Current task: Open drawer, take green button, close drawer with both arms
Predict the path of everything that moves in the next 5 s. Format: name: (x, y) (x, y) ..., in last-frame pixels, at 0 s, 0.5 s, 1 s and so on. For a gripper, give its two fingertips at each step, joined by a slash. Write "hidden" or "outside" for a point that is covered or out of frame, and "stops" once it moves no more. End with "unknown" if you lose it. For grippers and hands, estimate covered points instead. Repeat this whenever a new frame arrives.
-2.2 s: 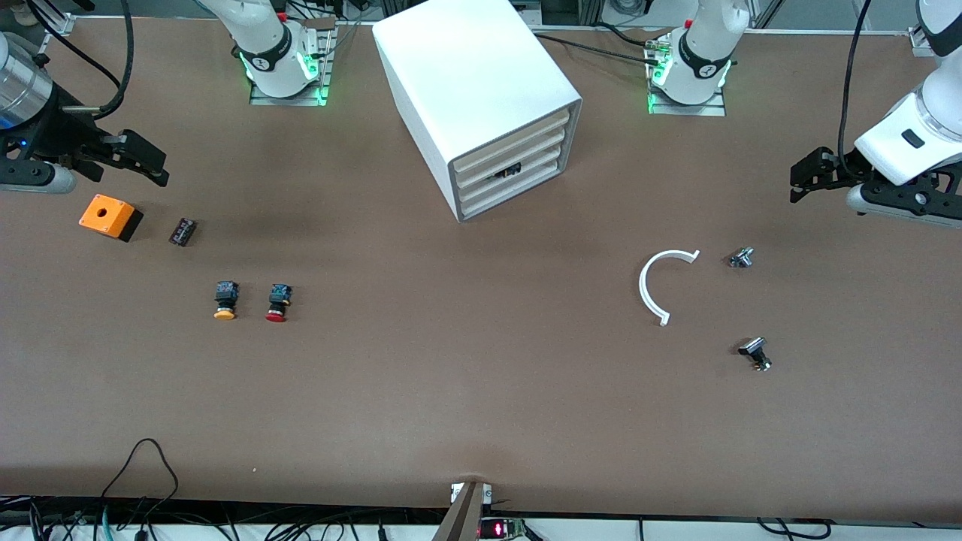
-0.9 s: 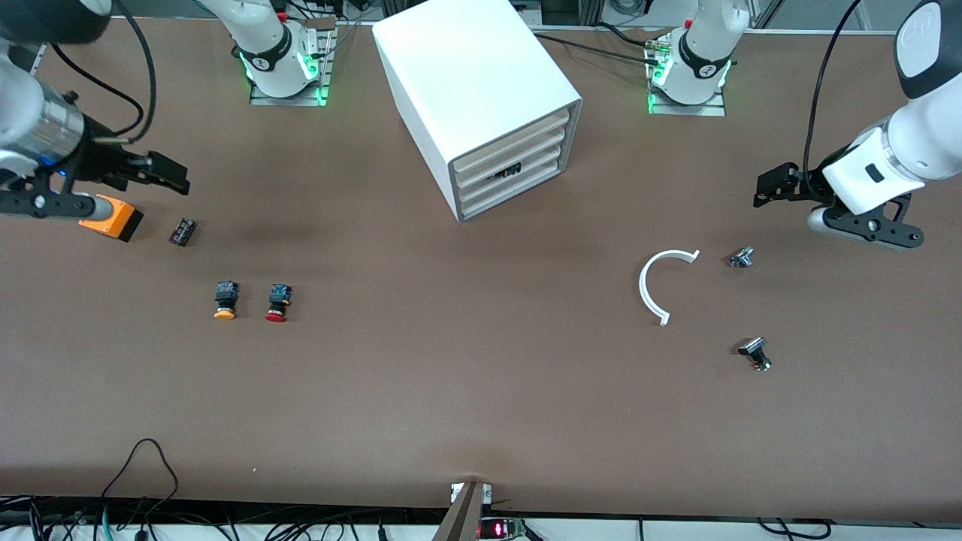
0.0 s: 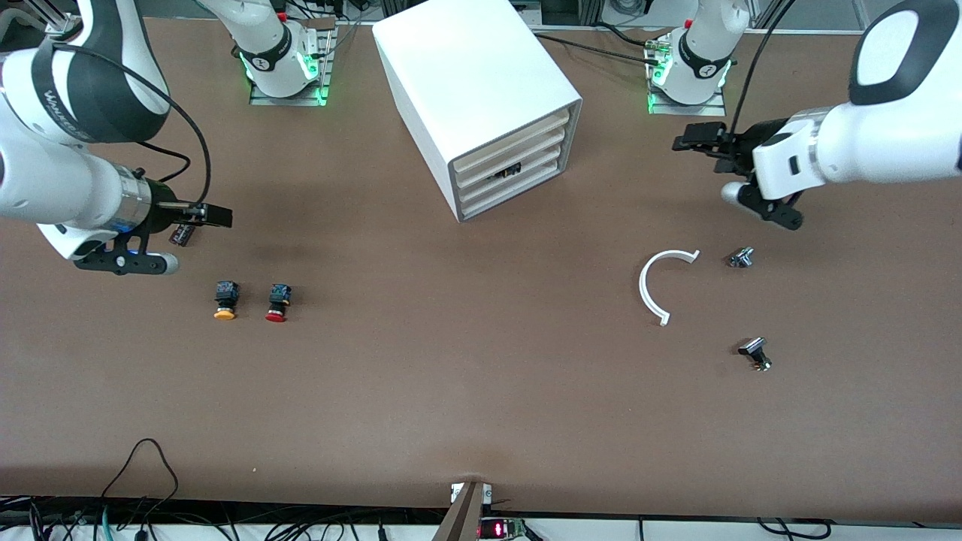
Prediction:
green button: (507, 171) (507, 171) (507, 171) (507, 171) (507, 171) (507, 171) (515, 184) (530, 208) (550, 237) stops
white drawer: (484, 141) (484, 141) (484, 141) (484, 141) (484, 141) (484, 141) (492, 152) (507, 171) (527, 198) stops
robot's left gripper: (673, 145)/(711, 166) (616, 176)/(636, 202) (570, 178)/(580, 202) (545, 175)/(548, 192) (533, 161)/(534, 173) (532, 158)/(533, 168) (530, 161)/(530, 164) (559, 200)/(560, 203) (581, 229)/(582, 233) (601, 234)/(608, 250) (666, 241)/(688, 260)
robot's right gripper: (178, 218)/(228, 222) (216, 227)/(264, 234) (248, 231)/(291, 241) (279, 227)/(322, 242) (306, 227)/(348, 246) (334, 231)/(374, 256) (357, 236)/(395, 266) (383, 237)/(418, 271) (442, 225)/(472, 261) (493, 224)/(520, 259) (526, 221)/(551, 254)

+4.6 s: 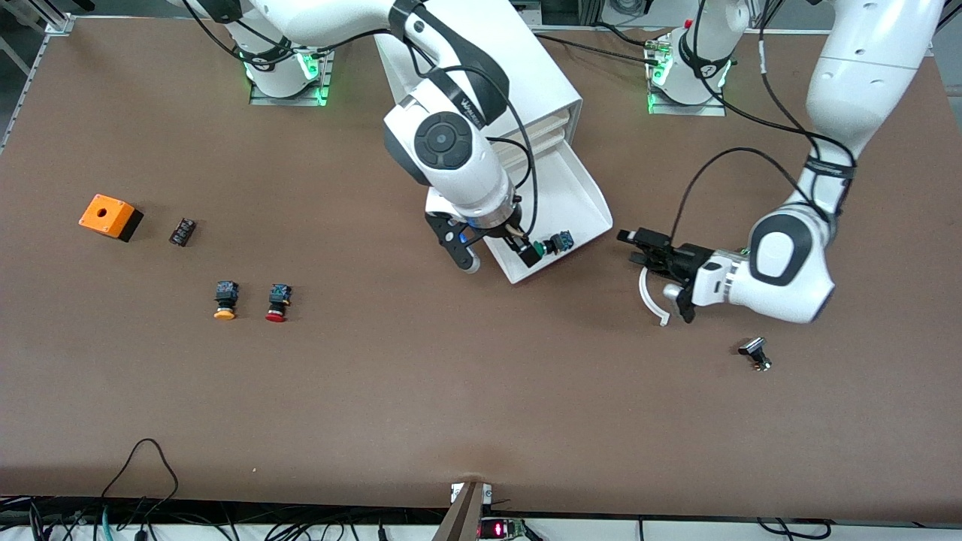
green button: (553, 242) (553, 242) (553, 242) (549, 243) (535, 248) (479, 267) (386, 292) (321, 306) (326, 303) stops
white drawer: (531, 203) (531, 203) (531, 203) (531, 203) (531, 203) (531, 203) (531, 203) (531, 203) (531, 203) (520, 190) (502, 164)
robot's left gripper: (618, 235)/(629, 255) (683, 243)/(710, 259) (716, 249)/(757, 258) (729, 253)/(773, 262) (720, 271)/(766, 271) (658, 298)/(701, 288) (599, 299)/(636, 281) (571, 276)/(603, 255) (562, 271)/(593, 252) (548, 256)/(581, 239) (526, 226)/(560, 212)
robot's right gripper: (504, 223)/(530, 258) (535, 223)/(558, 255) (545, 227)/(565, 258) (554, 235)/(563, 249) (542, 237)/(552, 252) (479, 252)/(496, 263) (379, 278)/(399, 281) (311, 299)/(329, 298) (317, 298)/(334, 296) (320, 294)/(336, 292) (294, 303)/(331, 299)

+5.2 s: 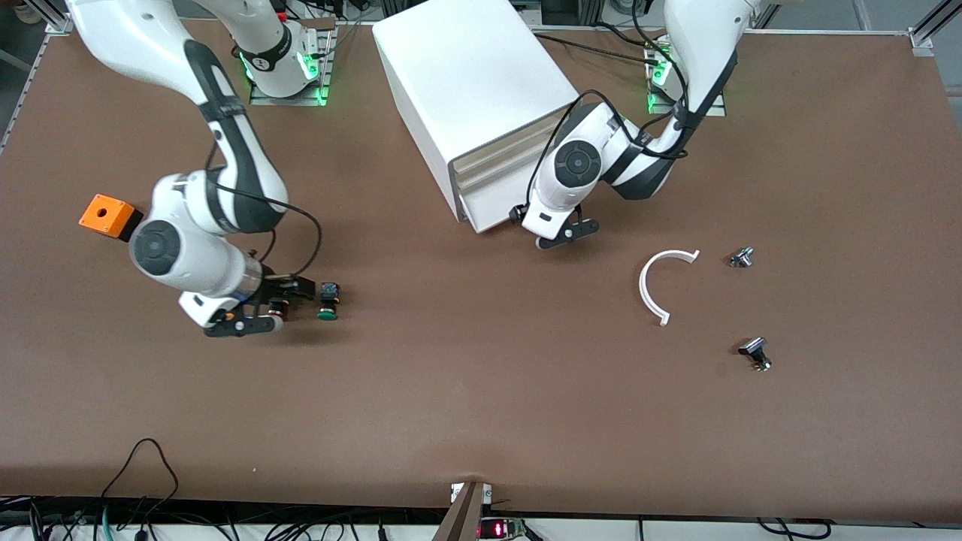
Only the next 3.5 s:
robot's left gripper: (521, 218)/(556, 206) (510, 199)/(546, 187) (506, 192)/(542, 181) (505, 190)/(541, 179) (528, 205)/(567, 194) (623, 225)/(672, 222) (712, 239)/(767, 250) (782, 215)/(842, 226)
robot's right gripper: (268, 300)/(308, 296) (196, 276)/(242, 270) (154, 246)/(205, 238) (125, 217)/(178, 216) (103, 188)/(159, 188) (105, 186)/(163, 186) (101, 184)/(160, 183) (95, 181)/(155, 180)

